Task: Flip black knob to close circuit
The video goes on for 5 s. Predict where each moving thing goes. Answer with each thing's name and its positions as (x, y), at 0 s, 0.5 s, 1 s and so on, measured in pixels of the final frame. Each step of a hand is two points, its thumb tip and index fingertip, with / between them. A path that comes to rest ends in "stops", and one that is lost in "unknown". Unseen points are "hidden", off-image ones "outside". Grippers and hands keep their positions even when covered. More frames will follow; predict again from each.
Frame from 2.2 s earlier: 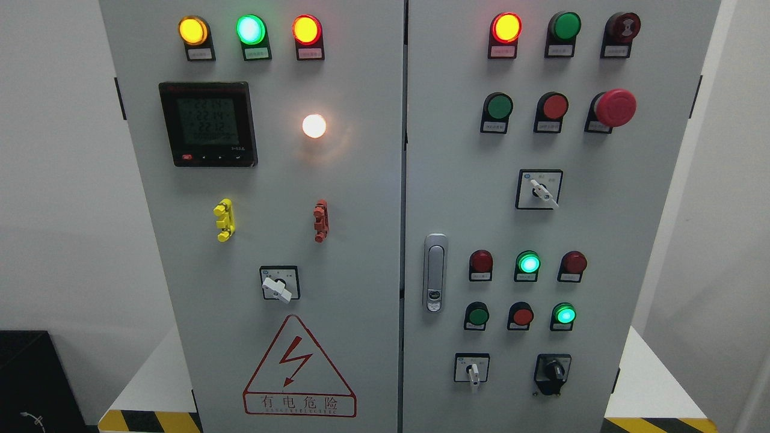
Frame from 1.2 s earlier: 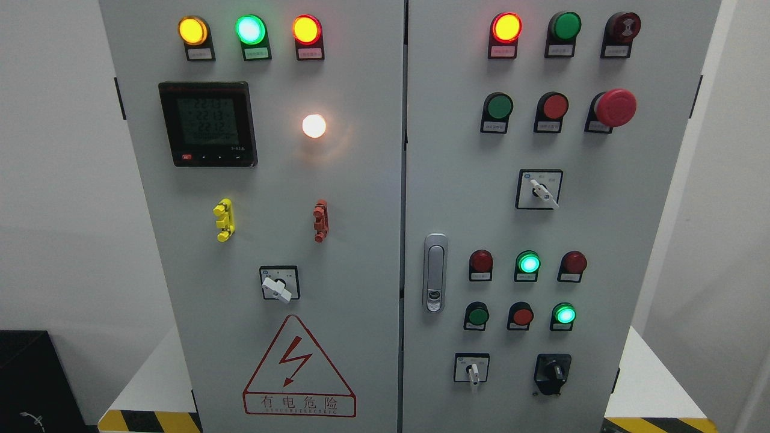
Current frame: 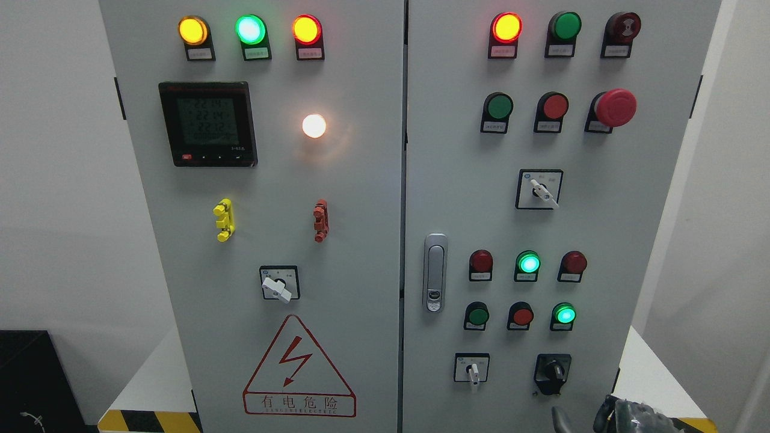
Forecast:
right robot hand: (555, 408)/(597, 428) (547, 399)/(588, 421) (539, 390)/(579, 410) (539, 386)/(578, 405) (541, 386)/(581, 403) (543, 386)/(585, 401) (543, 385)/(585, 400) (545, 385)/(588, 399) (548, 385)/(590, 398) stops

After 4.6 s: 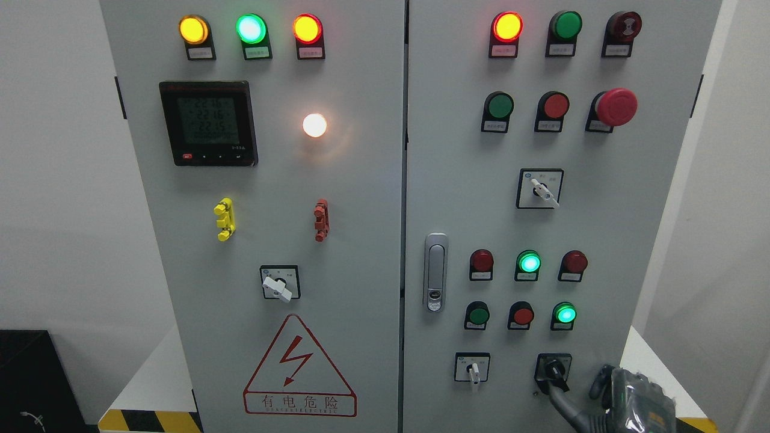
right robot hand: (551, 386)/(593, 396) (554, 388)/(595, 395) (556, 388)/(596, 394) (555, 387)/(595, 393) (551, 386)/(590, 394) (540, 384)/(578, 397) (530, 392)/(568, 406) (528, 409)/(567, 419) (530, 426)/(561, 420) (532, 432)/(551, 425) (538, 432)/(560, 419)

